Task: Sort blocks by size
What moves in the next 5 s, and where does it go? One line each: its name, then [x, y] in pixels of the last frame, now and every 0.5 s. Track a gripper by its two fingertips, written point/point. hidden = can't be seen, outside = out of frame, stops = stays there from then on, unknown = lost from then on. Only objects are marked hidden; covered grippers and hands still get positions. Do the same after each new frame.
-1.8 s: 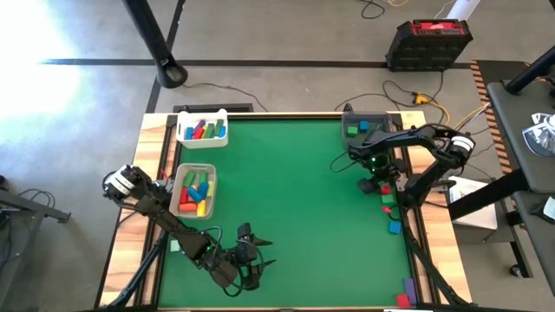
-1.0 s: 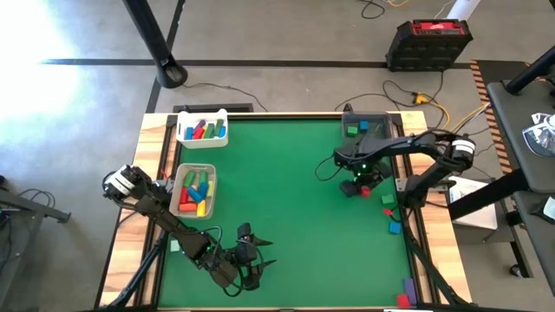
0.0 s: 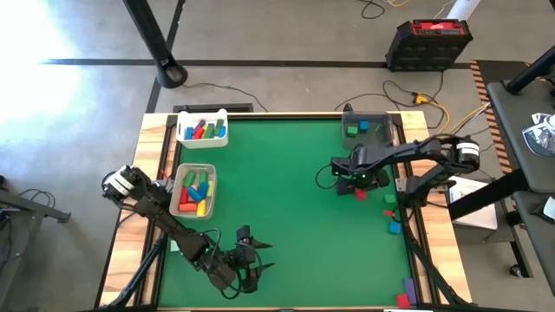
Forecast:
small red block: [361, 193] [360, 194] [361, 192] [360, 158] [358, 131] [352, 128] [351, 129] [348, 130] stops
right gripper: [362, 188]/[359, 197] [362, 189]/[358, 198] [363, 186]/[359, 195] [363, 155]/[357, 161] [362, 129]/[353, 133] [357, 127]/[347, 130] [358, 130]/[347, 134] [361, 143]/[351, 153] [364, 157]/[354, 171] [361, 173]/[352, 187] [359, 177]/[354, 186]

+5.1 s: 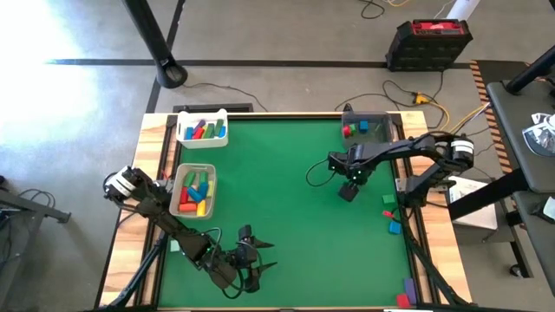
right gripper: [359, 178]/[354, 186] [360, 160]/[355, 168] [364, 136]/[357, 142] [367, 130]/[358, 134] [371, 137]/[362, 144] [376, 149]/[368, 161] [382, 174]/[377, 189] [386, 189]/[384, 206] [387, 192]/[386, 206] [387, 193]/[386, 204] [375, 179]/[373, 188]

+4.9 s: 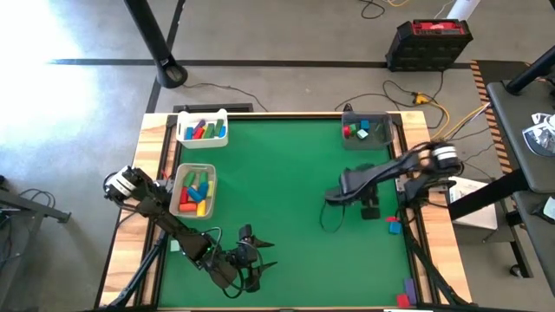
left gripper: [275, 244]/[277, 262] [274, 243]/[277, 260] [274, 242]/[277, 259] [273, 244]/[276, 261] [273, 249]/[276, 266] [280, 262]/[283, 281] [287, 276]/[289, 296] [291, 285]/[292, 305] stops
right gripper: [376, 190]/[376, 199] [369, 135]/[363, 143] [368, 131]/[360, 137] [370, 143]/[361, 153] [373, 163]/[366, 175] [380, 212]/[381, 221] [387, 262]/[397, 268] [392, 294]/[408, 298] [394, 298]/[410, 301] [395, 298]/[408, 301] [389, 294]/[400, 297]

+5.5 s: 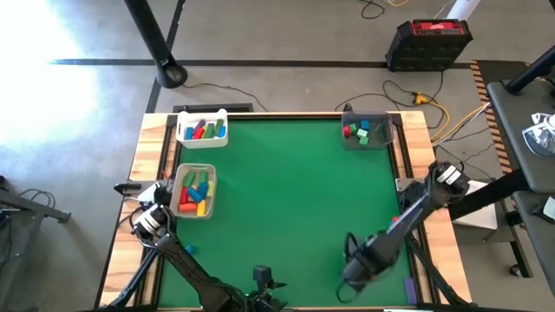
left gripper: [287, 284]/[288, 302] [268, 265]/[272, 281] [256, 252]/[263, 266] [256, 247]/[263, 262] [257, 242]/[264, 257] [262, 236]/[270, 250] [268, 230]/[276, 243] stops
right gripper: [362, 269]/[372, 275] [359, 192]/[360, 201] [358, 144]/[352, 153] [362, 138]/[353, 146] [367, 132]/[354, 140] [366, 188]/[365, 197] [365, 245]/[377, 255] [382, 279]/[398, 287] [400, 289]/[412, 292] [388, 276]/[398, 280] [375, 251]/[382, 258]

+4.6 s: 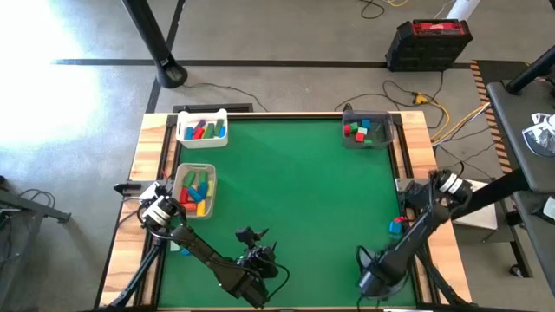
long purple block: hidden hidden hidden hidden hidden [302, 240] [299, 278] [317, 263] [321, 258] [322, 257] [280, 214]
left gripper: [269, 228]/[277, 241] [269, 228]/[277, 241] [269, 228]/[276, 241] [267, 230]/[275, 242] [263, 238]/[272, 250] [263, 252]/[272, 265] [284, 289]/[290, 306] [310, 262]/[315, 280] [318, 253]/[325, 271] [320, 251]/[323, 265] [277, 210]/[280, 219]
right gripper: [384, 273]/[394, 277] [374, 253]/[382, 260] [370, 257]/[378, 264] [355, 250]/[361, 258] [326, 238]/[328, 247] [303, 235]/[301, 246] [298, 273]/[299, 284] [316, 257]/[316, 269] [319, 253]/[319, 265] [318, 252]/[319, 264] [320, 241]/[323, 261]

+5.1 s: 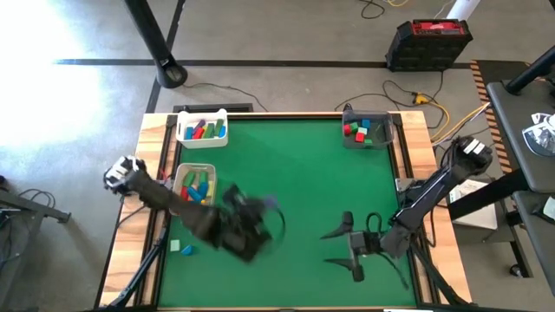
long purple block: [270, 203] hidden hidden hidden hidden [207, 128] stops
blue wedge block: [187, 250] [187, 250] [187, 250] [187, 250] [187, 250] [187, 250] [187, 250] hidden hidden hidden [237, 252]
left gripper: [266, 199]/[270, 208] [236, 132]/[243, 136] [208, 127]/[217, 130] [202, 127]/[213, 129] [201, 127]/[216, 130] [200, 144]/[217, 149] [199, 232]/[211, 240] [180, 246]/[193, 257] [200, 247]/[209, 257] [220, 247]/[225, 257] [236, 248]/[238, 257]
right gripper: [320, 238]/[323, 260] [321, 232]/[322, 254] [319, 219]/[318, 238] [319, 213]/[318, 233] [319, 210]/[318, 231] [321, 207]/[318, 228] [323, 199]/[317, 218] [323, 198]/[315, 217] [317, 207]/[311, 226] [310, 217]/[307, 236] [305, 224]/[304, 244]

